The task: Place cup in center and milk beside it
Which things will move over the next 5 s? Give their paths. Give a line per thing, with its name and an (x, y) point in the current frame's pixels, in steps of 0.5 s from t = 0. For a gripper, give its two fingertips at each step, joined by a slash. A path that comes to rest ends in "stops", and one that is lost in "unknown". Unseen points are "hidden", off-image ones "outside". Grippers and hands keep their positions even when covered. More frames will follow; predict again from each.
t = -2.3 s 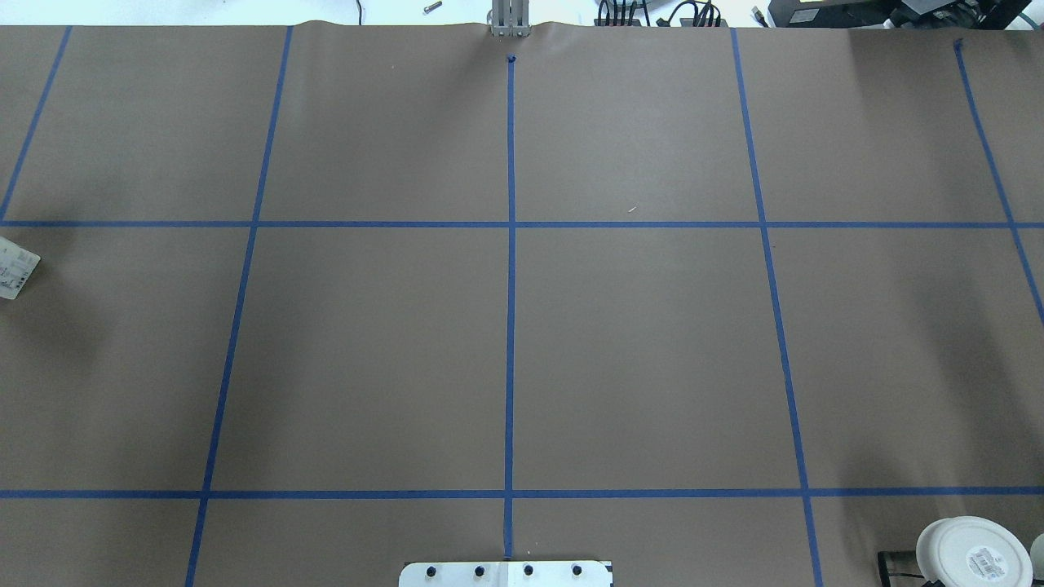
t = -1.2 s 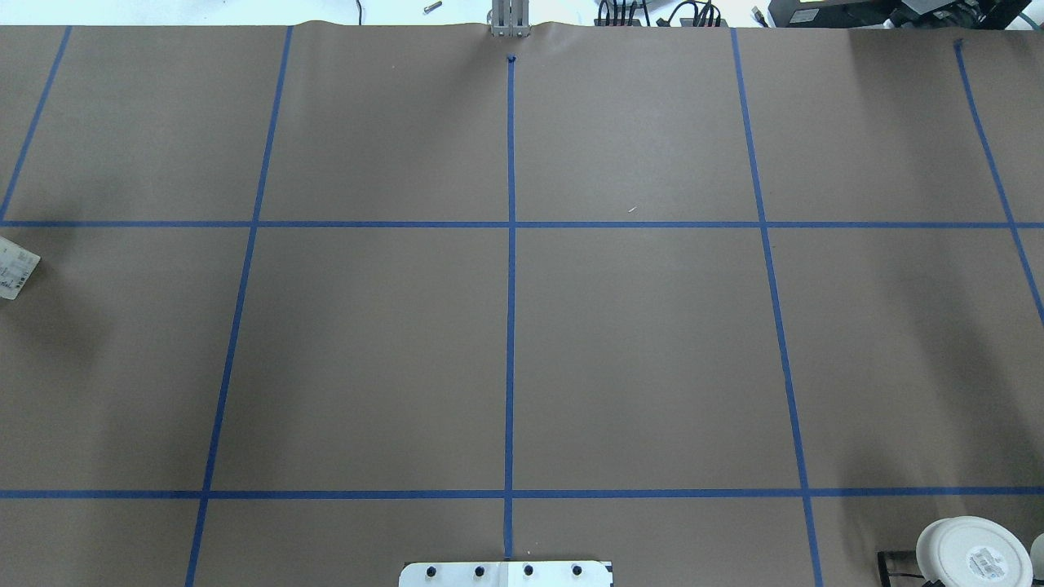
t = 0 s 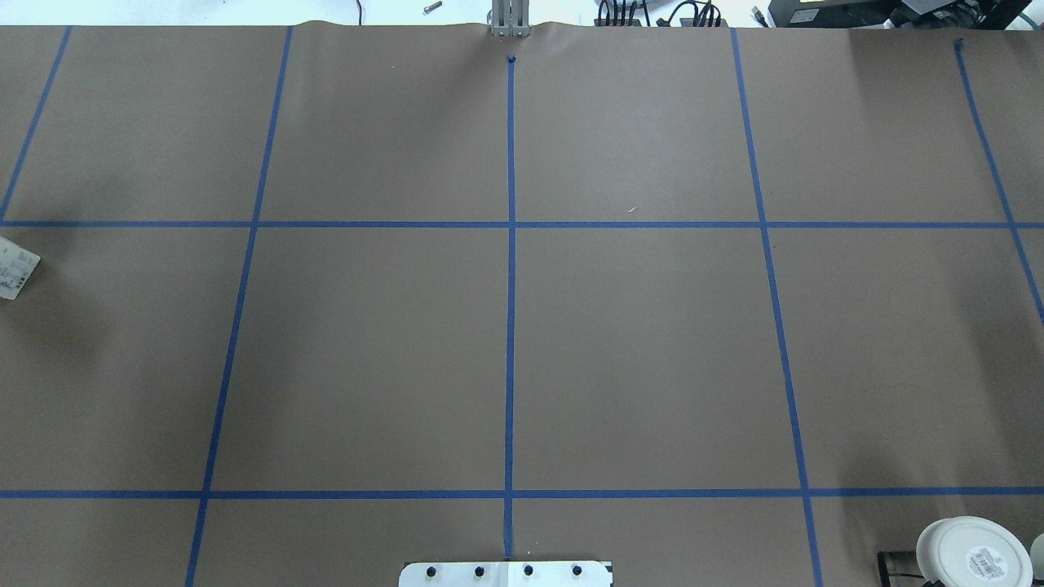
white mug: hidden hidden hidden hidden hidden (927, 161) (785, 191) (611, 266) (507, 315) stops
right gripper: outside outside outside outside outside (912, 157)/(941, 152) (767, 175)/(794, 176) (585, 255)/(607, 256) (478, 305)/(496, 305) (471, 303)/(496, 303) (462, 246)/(518, 244)

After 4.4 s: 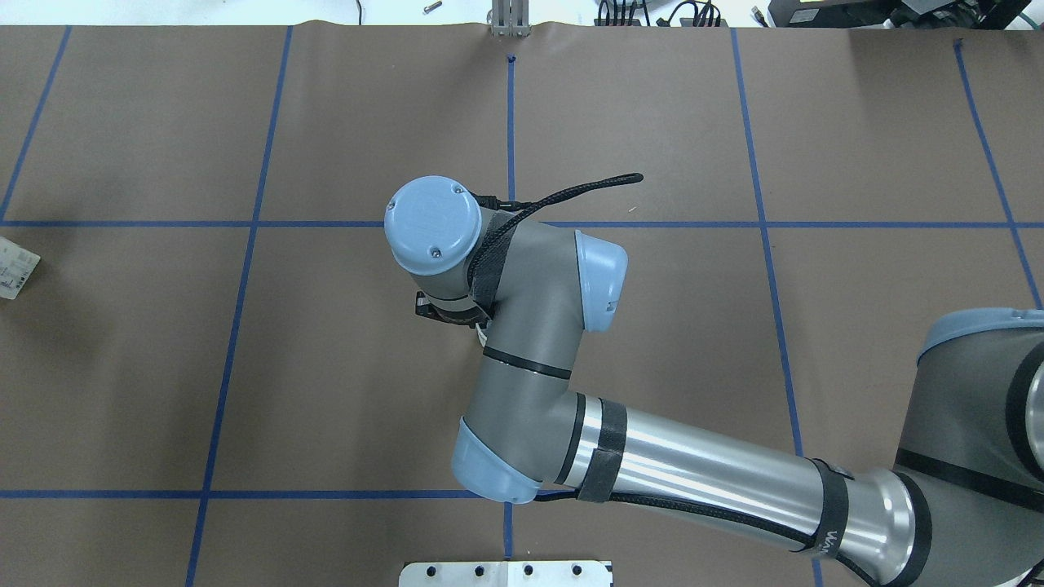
right gripper: (473, 315)/(491, 315) (464, 257)/(514, 255) (505, 184)/(579, 182) (684, 128)/(759, 120) (811, 119)/(881, 103) outside outside outside outside outside outside

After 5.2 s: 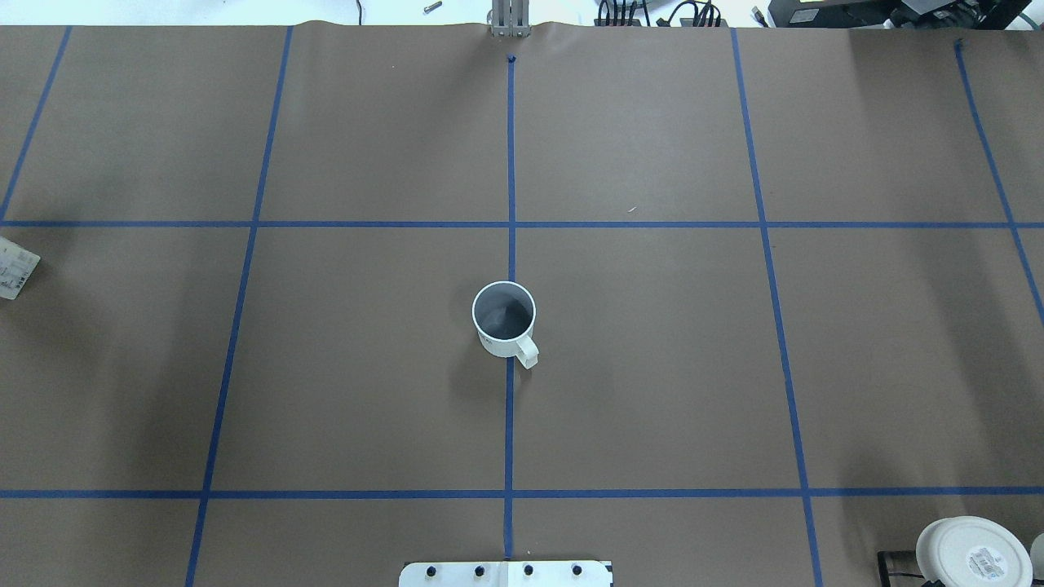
blue and white milk carton: (13, 267) (13, 267) (13, 267) (19, 255) (139, 258) (262, 261) (372, 283) (412, 303) stops
left gripper: outside outside outside outside outside (266, 227)/(329, 214) (322, 250)/(386, 239) (372, 275)/(434, 267) (367, 269)/(426, 264) (333, 237)/(386, 243) (299, 205)/(345, 222)

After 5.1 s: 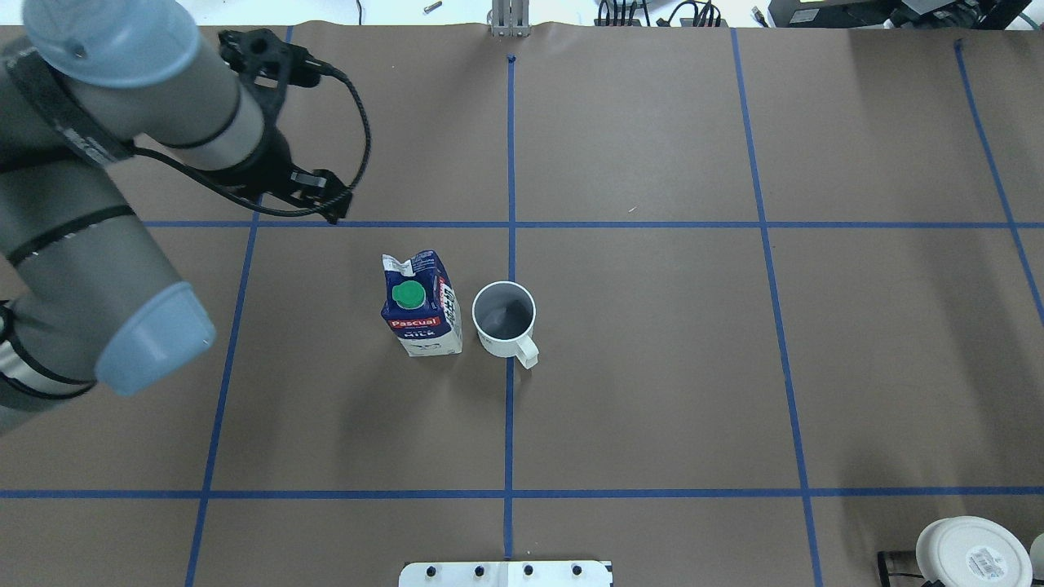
left gripper: (294, 199)/(338, 218) (117, 163)/(153, 183) outside outside outside outside outside outside outside outside outside

